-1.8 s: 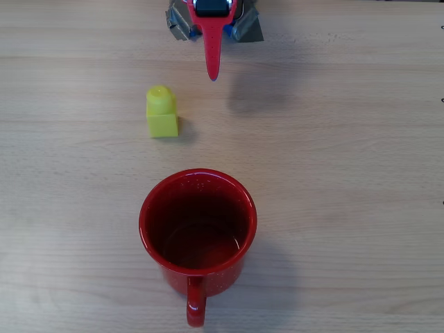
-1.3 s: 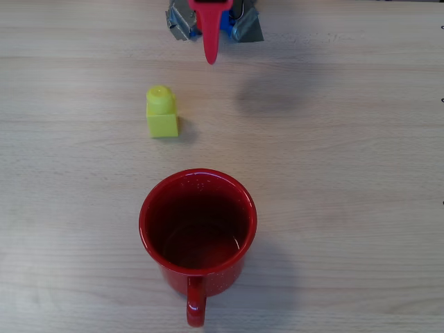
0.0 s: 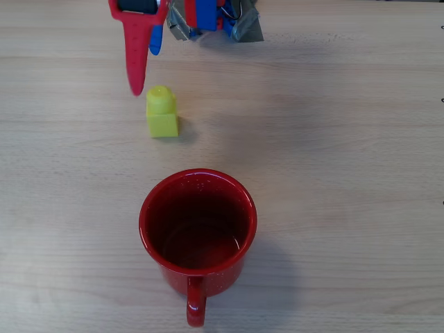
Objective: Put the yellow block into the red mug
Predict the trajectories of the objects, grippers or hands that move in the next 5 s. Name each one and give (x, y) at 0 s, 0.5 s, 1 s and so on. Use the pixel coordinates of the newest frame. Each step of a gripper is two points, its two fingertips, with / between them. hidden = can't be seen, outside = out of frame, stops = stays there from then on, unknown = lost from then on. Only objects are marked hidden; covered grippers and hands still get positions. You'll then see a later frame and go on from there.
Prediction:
yellow block: (162, 112) (162, 112) (162, 112) (162, 112) (163, 113) (163, 115) (163, 113) (158, 87) (162, 59) (179, 93) (196, 127)
red and blue gripper: (137, 94)/(155, 54) (147, 111)/(159, 61) (146, 134)/(159, 79) (147, 150)/(159, 95) (150, 160)/(161, 104) (149, 167)/(160, 111) (157, 141)/(161, 114) (152, 117)/(157, 90) (153, 97)/(159, 70) (170, 134)/(175, 104) (187, 170)/(191, 138)

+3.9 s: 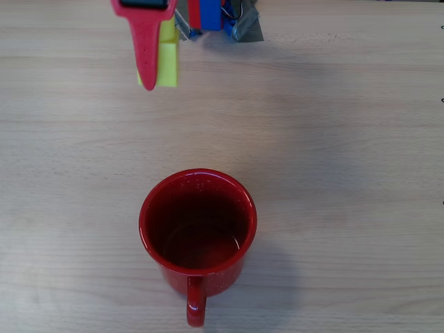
yellow block: (159, 53) (176, 87) (193, 120) (205, 169) (209, 200) (212, 247) stops
red and blue gripper: (149, 89)/(155, 63) (166, 126)/(172, 97) (183, 163)/(188, 131) (196, 209)/(198, 176) (196, 232)/(198, 196) (188, 243)/(189, 245) (182, 213)/(186, 210) (176, 184)/(183, 176) (176, 91)/(181, 90) (176, 35)/(180, 39) (216, 44)/(219, 47)

